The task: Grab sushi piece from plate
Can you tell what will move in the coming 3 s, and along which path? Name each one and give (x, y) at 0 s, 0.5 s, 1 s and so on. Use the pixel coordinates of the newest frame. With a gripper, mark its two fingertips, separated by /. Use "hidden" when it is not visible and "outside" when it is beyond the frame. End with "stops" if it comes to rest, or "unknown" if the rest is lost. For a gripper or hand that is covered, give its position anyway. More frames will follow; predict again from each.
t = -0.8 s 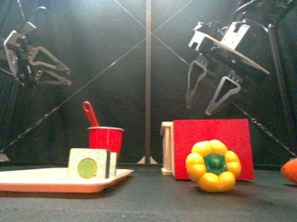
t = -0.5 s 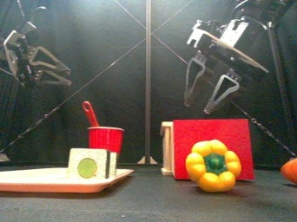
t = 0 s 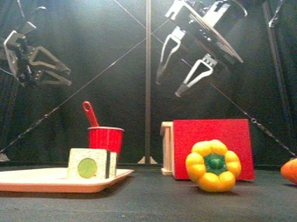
right gripper: (158, 84)/(178, 96) (116, 86)/(135, 102) (99, 119)/(119, 126) (97, 145)/(119, 146) (92, 157)/(116, 159) (88, 166)/(113, 169) (89, 171)/(110, 174)

